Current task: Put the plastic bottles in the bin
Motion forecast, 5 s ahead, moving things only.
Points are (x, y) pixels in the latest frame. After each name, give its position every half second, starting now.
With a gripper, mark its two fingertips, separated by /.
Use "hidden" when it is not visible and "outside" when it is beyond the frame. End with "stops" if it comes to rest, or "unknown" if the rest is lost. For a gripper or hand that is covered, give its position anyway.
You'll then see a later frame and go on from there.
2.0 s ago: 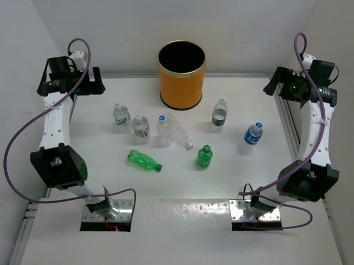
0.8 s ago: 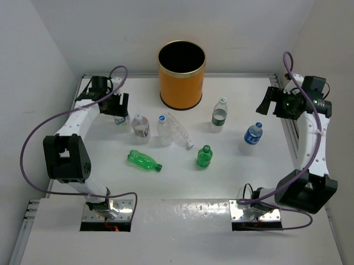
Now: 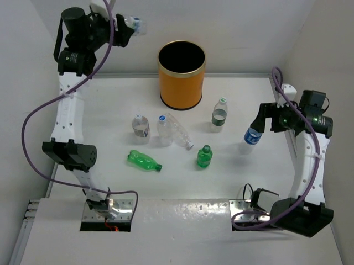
clear bottle with blue-white label: (132, 25) (179, 53) (174, 64) hidden hidden (174, 68) hidden (174, 70) stops
clear bottle with blue label: (252, 138) (252, 138) (252, 138) (252, 138) (250, 124) (214, 49) (188, 53) (182, 71) stops
wide clear bottle with grey label: (141, 129) (141, 129) (141, 129) (141, 129) (141, 129) (141, 129) (141, 129) (141, 129) (141, 127) (132, 85) (161, 41)
robot's left gripper: (118, 24)/(132, 30) (168, 49)/(179, 56) (165, 47)/(181, 56) (155, 39)/(174, 48) (90, 66)/(108, 67) (109, 101)/(124, 110) (120, 115)/(133, 127) (128, 115)/(141, 126) (135, 121)/(147, 129) (125, 76)/(137, 82) (154, 37)/(165, 44)
robot's right gripper: (252, 125)/(271, 122) (252, 129)/(271, 125) (249, 132)/(268, 128) (248, 131)/(264, 128) (249, 115)/(256, 114) (220, 37)/(228, 34) (187, 49)/(196, 47) (188, 53)/(204, 48) (217, 65)/(236, 60) (229, 106)/(248, 101) (230, 119)/(248, 113)

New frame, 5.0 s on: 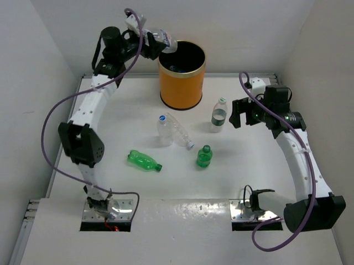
wide clear bottle with grey label: (161, 40) (171, 55) (173, 66) (177, 70) stops
clear bottle with dark green label: (219, 115) (219, 115) (219, 115) (219, 113) (200, 29) (185, 56) (185, 61) (185, 61) (185, 61) (185, 61) (187, 64)
clear bottle with blue cap: (165, 131) (165, 131) (165, 131) (165, 131) (165, 131) (165, 131) (165, 131) (165, 131) (165, 123) (166, 49) (171, 47)
robot's left gripper: (152, 36)/(164, 44) (161, 45)/(175, 51) (139, 32)/(157, 41) (109, 57)/(128, 62) (102, 64)/(122, 67) (117, 79)/(133, 86) (149, 109)/(157, 125) (159, 111)/(166, 128) (165, 116)/(168, 125) (157, 28)/(166, 38) (167, 44)/(175, 51)
robot's right gripper: (230, 119)/(249, 113) (222, 114)/(240, 108) (214, 106)/(232, 100) (216, 104)/(222, 102) (207, 21)/(215, 17) (187, 46)/(195, 43) (191, 47)/(211, 42) (216, 100)/(234, 94) (219, 135)/(234, 122) (212, 148)/(224, 133) (213, 145)/(226, 130)

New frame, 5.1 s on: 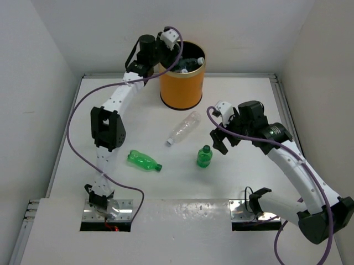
clear bottle with white cap: (184, 128) (185, 131) (185, 133) (185, 134) stops
green bottle: (205, 157) (205, 157) (205, 156) (203, 143) (194, 84) (194, 50) (188, 62) (189, 65) stops
robot's left gripper: (169, 45)/(177, 52) (165, 36)/(181, 48) outside/(153, 10) (121, 44)/(143, 52) (114, 48)/(136, 55) (114, 55)/(135, 61) (113, 62)/(133, 68) (123, 65)/(142, 74) (163, 94)/(170, 112) (196, 122)/(191, 139) (200, 134)/(190, 148)
robot's right gripper: (213, 145)/(226, 130) (209, 146)/(221, 130) (204, 151)/(215, 135) (203, 149)/(205, 145) (198, 80)/(203, 75) (198, 48)/(202, 45) (192, 57)/(196, 55) (186, 63)/(199, 57) (202, 54)/(218, 46) (225, 104)/(242, 100) (242, 107)/(261, 105)

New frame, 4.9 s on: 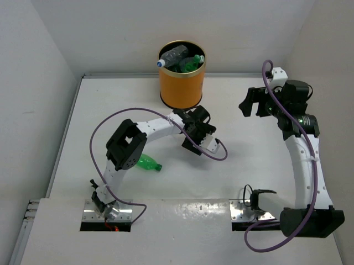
clear bottle with white cap: (186, 136) (186, 136) (186, 133) (198, 70) (181, 24) (177, 49) (178, 54) (177, 53) (176, 50) stops
green bottle: (191, 64) (191, 64) (191, 64) hidden (191, 64) (191, 64) (192, 64) (189, 65) (184, 66) stops
robot's left gripper: (203, 132)/(193, 147) (203, 135)/(193, 149) (201, 139)/(193, 149) (214, 68)/(214, 86) outside/(184, 4) (173, 25)/(184, 32) (173, 38)/(184, 46) (168, 38)/(179, 45) (164, 51)/(179, 59) outside/(138, 5) (73, 70)/(97, 69)
robot's right gripper: (240, 105)/(259, 102) (244, 112)/(263, 109) (245, 119)/(263, 117) (241, 117)/(258, 115) (240, 109)/(255, 109) (242, 108)/(258, 108) (242, 108)/(258, 108) (238, 109)/(254, 108) (228, 113)/(243, 109) (190, 124)/(202, 113) (141, 151)/(149, 138)

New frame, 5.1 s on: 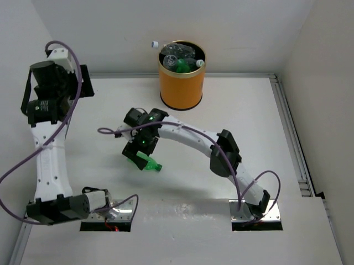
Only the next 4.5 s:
green bottle: (144, 161) (144, 161) (144, 161) (149, 148) (165, 111) (183, 78) (201, 46) (196, 47) (191, 51) (194, 52)
robot's left gripper: (64, 87)/(89, 84) (54, 95)/(79, 90) (60, 93)/(83, 88) (65, 88)/(86, 83) (100, 72)/(119, 73) (99, 65)/(119, 67) (93, 69)/(113, 71) stops
robot's right gripper: (141, 167)/(149, 152) (141, 167)/(148, 151) (137, 166)/(143, 150) (141, 154)/(144, 144) (212, 4)/(224, 4) (207, 20)/(217, 22) (198, 37)/(208, 37) (190, 46)/(200, 42) (181, 52)/(196, 46) (189, 30)/(208, 23)

